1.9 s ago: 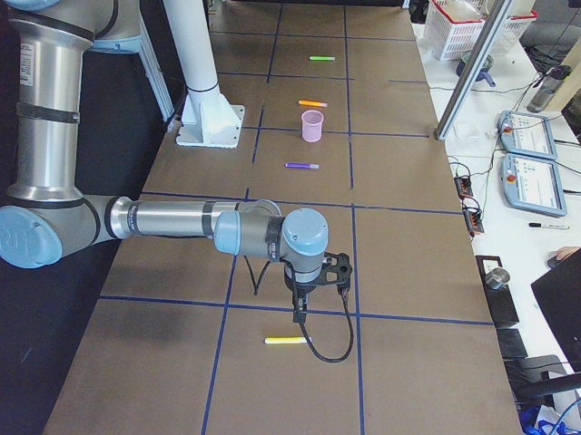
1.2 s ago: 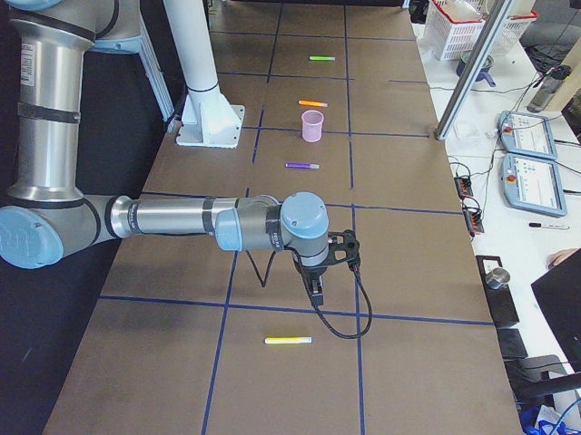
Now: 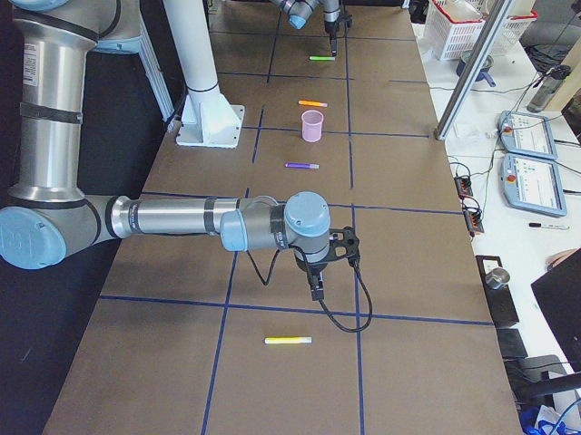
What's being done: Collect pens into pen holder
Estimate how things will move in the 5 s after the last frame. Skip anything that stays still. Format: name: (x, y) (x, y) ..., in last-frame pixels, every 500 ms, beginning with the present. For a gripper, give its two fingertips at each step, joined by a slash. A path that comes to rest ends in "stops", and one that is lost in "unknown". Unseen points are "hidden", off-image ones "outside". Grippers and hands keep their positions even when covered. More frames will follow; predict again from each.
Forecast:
green highlighter pen: (322, 58) (322, 58) (322, 58) (322, 58) (326, 57) (330, 56) (334, 55) (328, 74) (322, 94) (324, 107) (319, 118)
robot's left gripper: (333, 45)/(333, 54) (329, 51)/(329, 60) (328, 52)/(328, 61) (328, 56)/(328, 60) (330, 56)/(330, 58) (338, 51)/(337, 53) (343, 53)/(342, 54) (334, 74)/(333, 75) (330, 90)/(330, 91) (332, 102)/(332, 104) (329, 110)/(328, 112)

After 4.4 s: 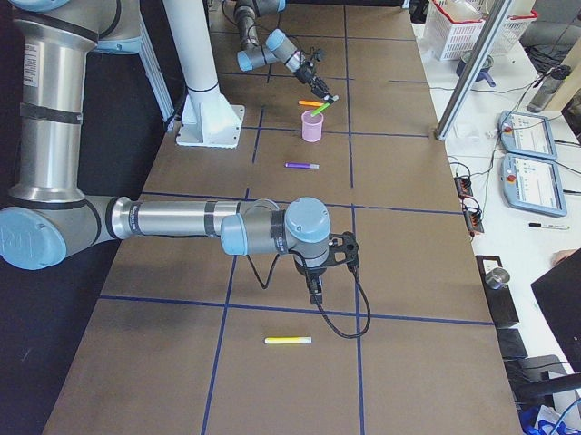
green highlighter pen: (324, 106) (319, 117) (317, 121) stops
robot's left gripper: (332, 101)/(332, 103) (329, 110)/(329, 111) (326, 104)/(324, 110) (315, 96)/(311, 105) (315, 79)/(311, 90) (325, 56)/(318, 67) stops
robot's right gripper: (311, 264)/(316, 296) (311, 265)/(315, 297) (311, 266)/(315, 298) (310, 267)/(314, 299) (303, 272)/(307, 304) (290, 298)/(291, 331) (299, 318)/(301, 348) (302, 317)/(306, 344) (298, 321)/(302, 347) (295, 328)/(298, 347) (295, 336)/(296, 341)

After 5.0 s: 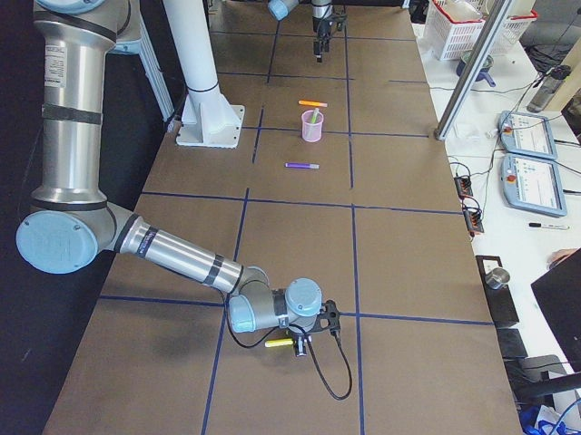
yellow highlighter pen: (288, 342) (306, 307) (325, 273) (344, 220) (357, 162) (352, 129) (340, 121) (327, 113) (317, 108) (315, 115) (313, 121)
robot's right gripper: (295, 336)/(296, 342) (304, 325)/(305, 330) (325, 283)/(326, 288) (352, 212)/(356, 216) (360, 152)/(363, 155) (356, 116)/(358, 119) (340, 95)/(342, 99) (327, 93)/(329, 96) (319, 102)/(321, 105) (320, 107)/(322, 110) (316, 98)/(323, 109)

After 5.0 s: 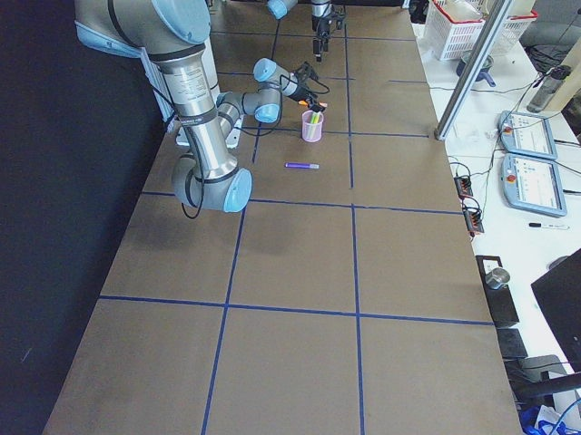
robot's left gripper: (324, 52)/(318, 61) (324, 54)/(319, 64) (326, 62)/(323, 73) (325, 80)/(324, 90) (320, 90)/(319, 101) (318, 96)/(317, 105) (316, 99)/(316, 107) (316, 102)/(316, 105) (316, 103)/(315, 106) (317, 103)/(317, 105) (327, 94)/(327, 96)
robot's right gripper: (317, 100)/(323, 109) (320, 96)/(327, 112) (333, 109)/(336, 127) (335, 127)/(337, 146) (328, 137)/(331, 157) stops

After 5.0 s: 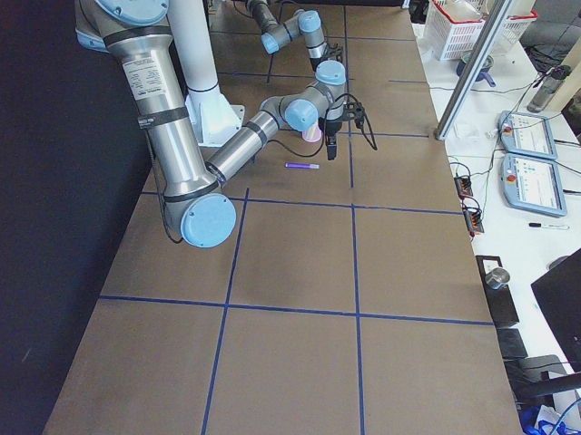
robot's left gripper: (326, 95)/(326, 97) (333, 93)/(332, 95) (329, 100)/(329, 102) (323, 111)/(322, 113) (321, 112)/(319, 117) (321, 105)/(318, 115) (325, 95)/(321, 107) (329, 79)/(325, 89) (331, 66)/(324, 75) stops
robot's right gripper: (328, 139)/(330, 159) (328, 139)/(330, 159) (328, 139)/(330, 158) (328, 138)/(330, 158) (328, 138)/(330, 157) (326, 138)/(329, 157) (321, 139)/(324, 158) (313, 141)/(314, 158) (300, 148)/(299, 163) (300, 157)/(299, 170) (303, 162)/(302, 172)

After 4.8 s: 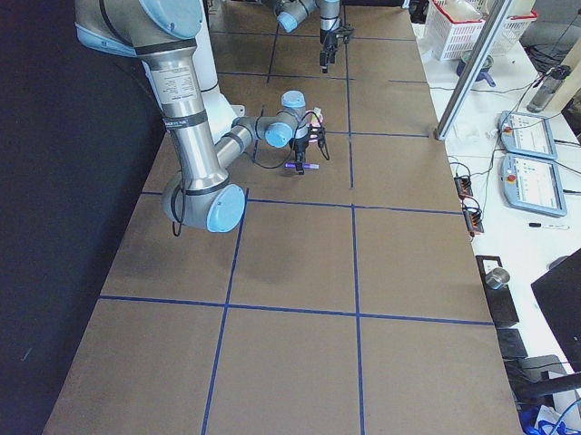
purple highlighter pen: (301, 166) (302, 165) (304, 161) (309, 152) (314, 142) (321, 125) (327, 107) (324, 107) (320, 108) (317, 113) (313, 119)
robot's right gripper: (302, 161)/(301, 173) (303, 162)/(302, 170) (303, 163)/(303, 166) (304, 163)/(304, 165) (309, 148)/(309, 151) (325, 125)/(324, 128) (327, 104)/(327, 107) (325, 98)/(325, 101) (319, 106)/(319, 108) (318, 108)/(318, 111) (315, 100)/(314, 115)

